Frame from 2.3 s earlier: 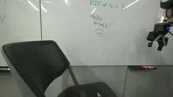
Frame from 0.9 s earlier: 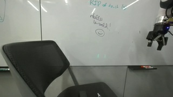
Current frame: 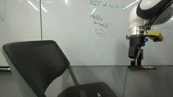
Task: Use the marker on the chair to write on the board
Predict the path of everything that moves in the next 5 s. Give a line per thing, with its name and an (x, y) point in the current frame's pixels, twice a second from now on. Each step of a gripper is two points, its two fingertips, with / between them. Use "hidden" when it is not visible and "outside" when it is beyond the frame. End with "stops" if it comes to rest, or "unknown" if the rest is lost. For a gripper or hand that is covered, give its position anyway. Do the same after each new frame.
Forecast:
gripper: (139, 65)/(134, 66) (122, 75)/(115, 77) (117, 82)/(109, 87) (114, 90)/(106, 96) outside outside (105, 96)/outside (106, 95)/outside (108, 96)/outside outside outside

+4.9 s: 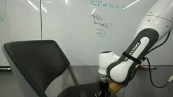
white marker: (100, 96) (104, 89) (108, 81) (111, 68) (115, 58) (120, 52) (119, 48) (117, 47) (116, 48) (116, 47) (116, 46)
gripper: outside outside (112, 84)/(110, 85) (114, 70)/(113, 70) (119, 60)/(118, 61) (123, 55)/(122, 55) (122, 50)/(121, 50) (120, 49)/(119, 49) (119, 50)/(117, 51) (119, 50)/(117, 50) (118, 48)/(117, 48)

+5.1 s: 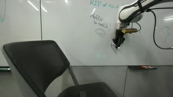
white marker: (116, 46) (120, 45) (122, 48) (120, 51) (121, 49) (121, 49) (121, 48) (120, 49) (119, 46) (122, 48) (126, 50)
gripper: (119, 48)/(117, 48) (124, 48)/(123, 48) (126, 50)/(124, 51) (123, 54)/(122, 54) (124, 51)/(122, 52) (124, 50)/(123, 51) (124, 51)/(123, 51) (123, 52)/(121, 52) (121, 49)/(120, 50) (124, 52)/(123, 52) (129, 54)/(128, 54)

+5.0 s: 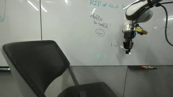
white marker: (126, 50) (121, 56) (115, 58) (113, 55) (113, 56) (114, 57) (116, 55) (119, 53) (122, 53) (125, 54) (126, 61)
gripper: (129, 54)/(128, 54) (124, 60)/(124, 60) (118, 62)/(117, 62) (115, 59)/(114, 59) (115, 59)/(114, 60) (116, 60)/(115, 61) (119, 60)/(118, 61) (122, 56)/(121, 57) (124, 55)/(123, 56) (129, 56)/(128, 57) (130, 66)/(129, 66)

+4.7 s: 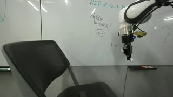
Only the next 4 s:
white marker: (127, 55) (126, 67) (122, 80) (118, 92) (114, 96) hidden hidden hidden hidden
gripper: (130, 59)/(129, 60) (129, 72)/(129, 73) (125, 86)/(125, 87) outside outside outside outside outside outside

